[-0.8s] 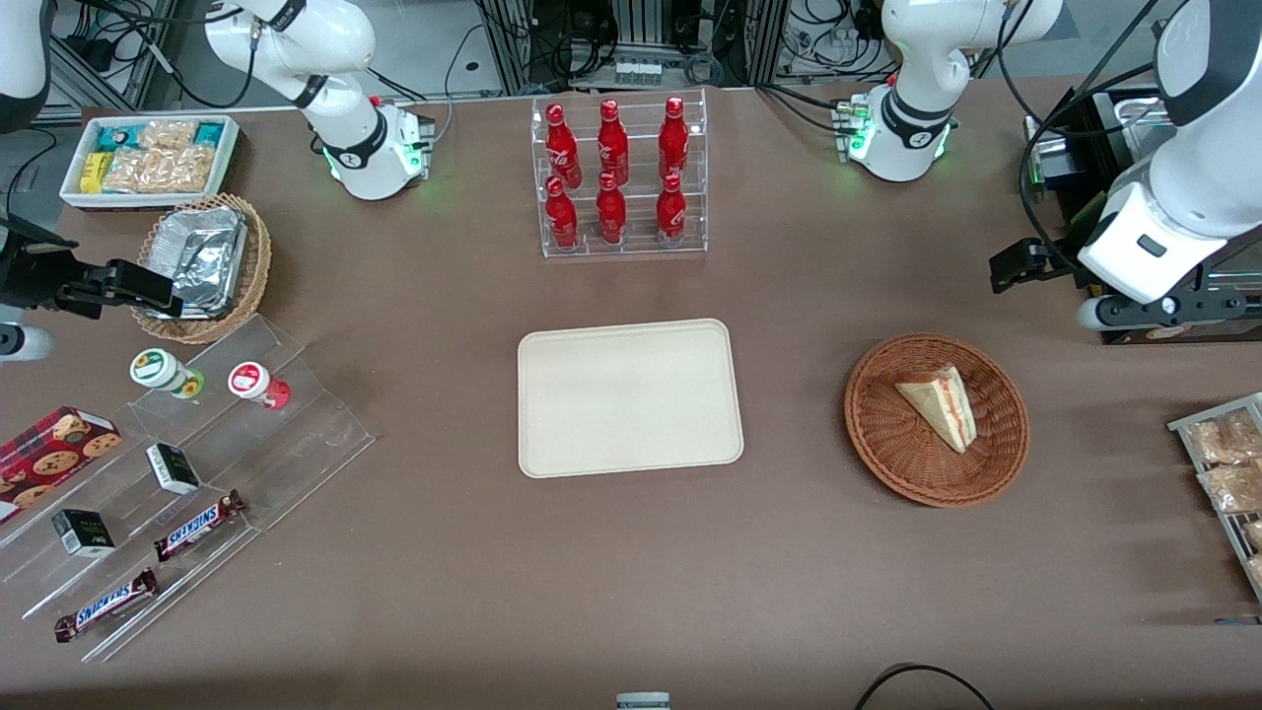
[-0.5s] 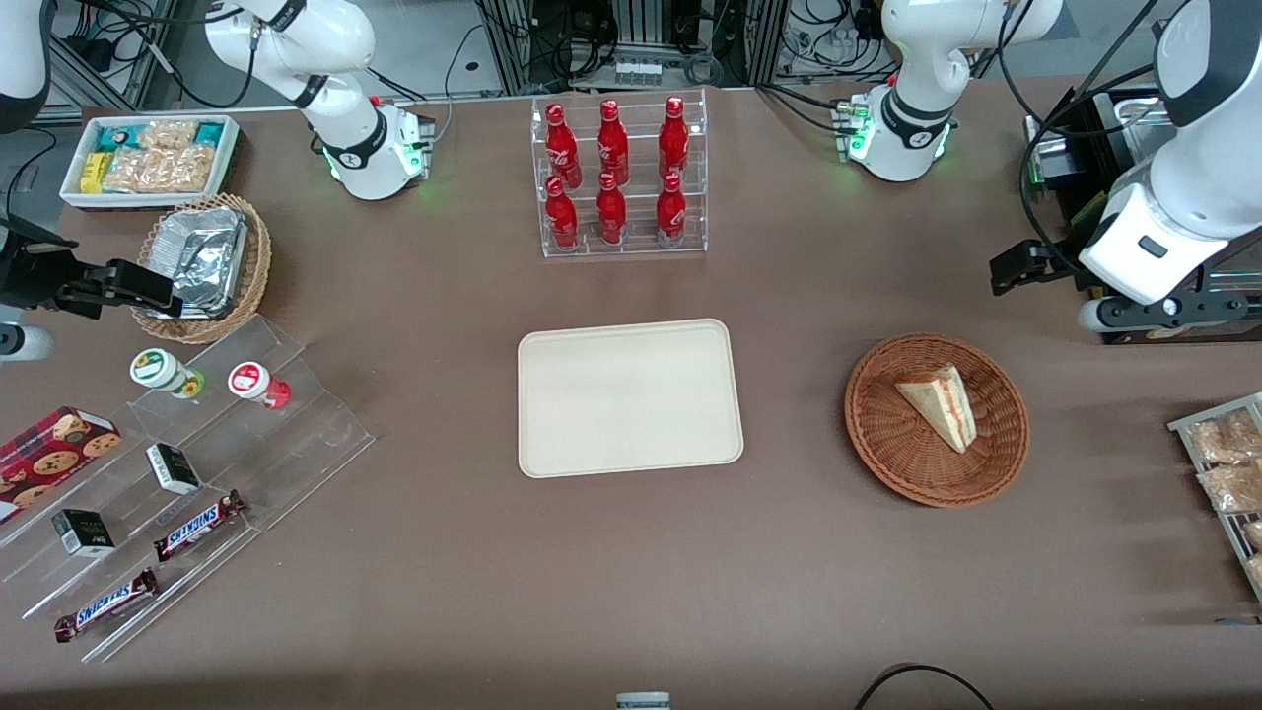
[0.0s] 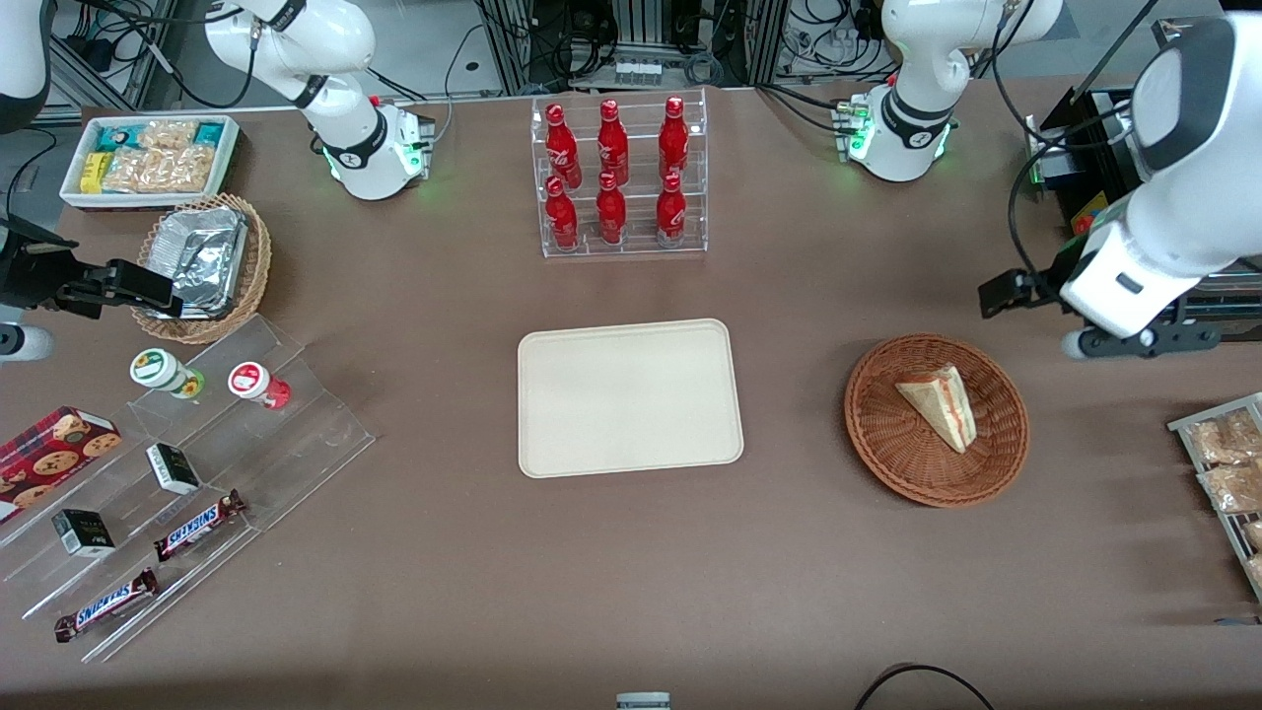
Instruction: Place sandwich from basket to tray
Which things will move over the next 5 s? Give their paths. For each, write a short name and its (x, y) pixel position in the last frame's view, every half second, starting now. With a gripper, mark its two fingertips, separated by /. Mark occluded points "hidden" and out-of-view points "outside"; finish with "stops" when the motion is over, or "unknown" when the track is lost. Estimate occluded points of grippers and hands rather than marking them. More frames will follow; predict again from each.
triangular sandwich: (943, 404) (943, 404) (943, 404) (943, 404) (943, 404) (943, 404) (944, 404) (946, 403) (948, 402) (892, 410) (785, 414)
gripper: (986, 313)/(1058, 307) (958, 350)/(1024, 344) (943, 372)/(1004, 365) (946, 378)/(1002, 369) (944, 388)/(992, 365) (937, 399)/(979, 369) (927, 402)/(968, 372) (925, 403)/(955, 380) (941, 388)/(953, 380) (887, 391)/(896, 387) (782, 386)/(791, 384)

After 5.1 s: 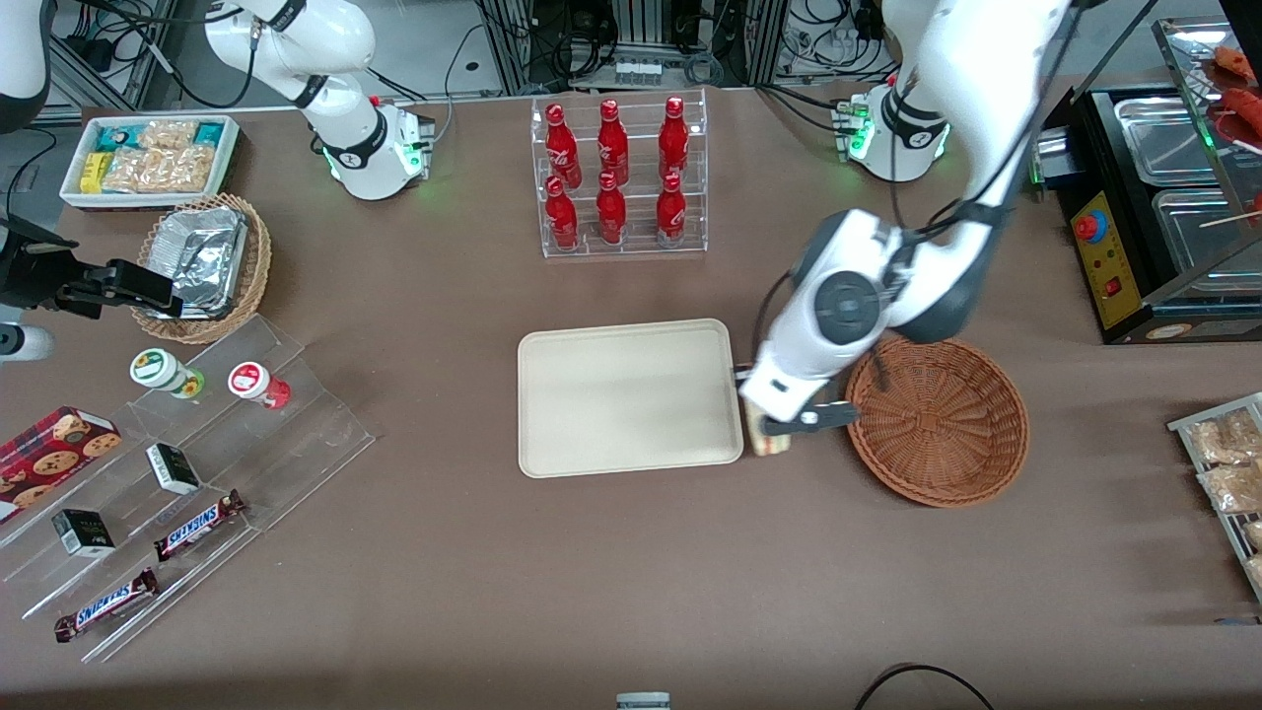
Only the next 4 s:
triangular sandwich: (769, 414) (688, 406) (665, 404) (642, 403) stops
gripper: (763, 386)/(772, 384) (679, 379)/(688, 379) (644, 374)/(652, 374) (636, 383)/(644, 382) (623, 382)/(644, 379) (603, 381)/(657, 375) (632, 383)/(692, 379) (743, 405)/(807, 403) (847, 390)/(915, 392)

